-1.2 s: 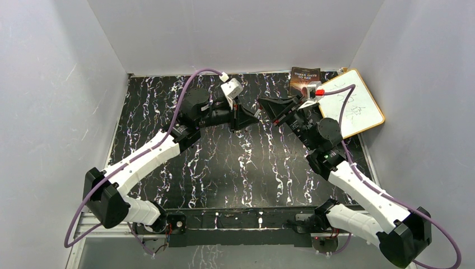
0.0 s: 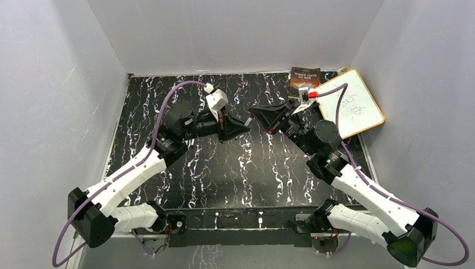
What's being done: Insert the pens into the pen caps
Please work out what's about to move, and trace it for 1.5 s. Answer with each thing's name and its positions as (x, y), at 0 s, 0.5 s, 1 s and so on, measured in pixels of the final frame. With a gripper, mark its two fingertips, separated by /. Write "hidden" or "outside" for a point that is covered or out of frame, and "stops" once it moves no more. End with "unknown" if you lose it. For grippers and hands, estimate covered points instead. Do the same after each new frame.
white pen: (247, 123) (239, 106) (221, 108) (207, 123)
red pen cap: (253, 114) (243, 93) (224, 97) (208, 114)
robot's left gripper: (249, 124)/(249, 125) (243, 108)/(244, 110) (216, 118)/(218, 118) (204, 129)/(206, 129)
robot's right gripper: (249, 109)/(251, 108) (240, 132)/(248, 124) (249, 134)/(259, 130) (249, 141)/(259, 137)

